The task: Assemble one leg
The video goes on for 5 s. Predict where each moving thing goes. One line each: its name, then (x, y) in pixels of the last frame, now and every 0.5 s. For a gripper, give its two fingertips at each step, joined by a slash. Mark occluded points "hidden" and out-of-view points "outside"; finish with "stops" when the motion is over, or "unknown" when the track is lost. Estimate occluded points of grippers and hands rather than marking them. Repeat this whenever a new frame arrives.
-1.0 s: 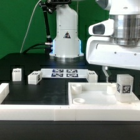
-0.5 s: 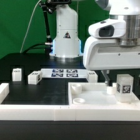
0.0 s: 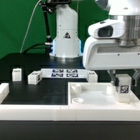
gripper: (118, 85)/(130, 85) (118, 85)/(130, 87) (120, 84)/(127, 88) (121, 84)/(125, 88) (115, 82)/(132, 90) (113, 84)/(139, 88) (113, 86)/(136, 86) (118, 86)/(131, 86) (117, 85)/(127, 88) (119, 84)/(123, 88) (120, 84)/(123, 88)

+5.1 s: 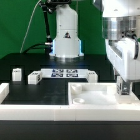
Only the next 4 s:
gripper: (119, 82)/(125, 89) (115, 82)/(135, 90) (114, 84)/outside (113, 85)/(139, 86) (119, 85)/(132, 86) (119, 84)/(130, 87) (121, 84)/(126, 88) (124, 83)/(124, 87) (124, 83)/(124, 88)

